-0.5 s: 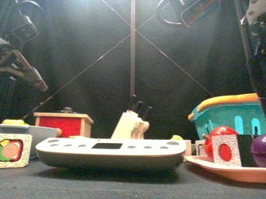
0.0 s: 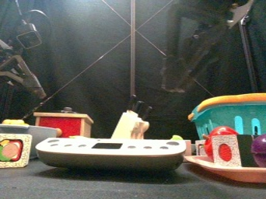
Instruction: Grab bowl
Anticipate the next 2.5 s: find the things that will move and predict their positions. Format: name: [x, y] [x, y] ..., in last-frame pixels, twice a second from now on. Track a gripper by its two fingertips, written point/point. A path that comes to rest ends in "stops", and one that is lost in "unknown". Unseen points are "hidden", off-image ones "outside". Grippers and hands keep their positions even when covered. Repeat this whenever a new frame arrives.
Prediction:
gray bowl: [15, 142] [15, 142] [15, 142] [15, 142] [17, 142] [30, 142]
yellow toy food: [14, 127] [14, 127] [14, 127] [14, 127] [17, 127] [34, 126]
left gripper: [43, 98]/[38, 97] [49, 103]/[43, 103] [47, 115]/[39, 116] [50, 129]/[39, 129] [51, 132]/[36, 131] [49, 133]/[25, 132]
right gripper: [166, 90]/[180, 91] [131, 85]/[153, 89] [126, 75]/[145, 89] [119, 87]/[135, 102] [122, 93]/[140, 104] [124, 95]/[141, 106]

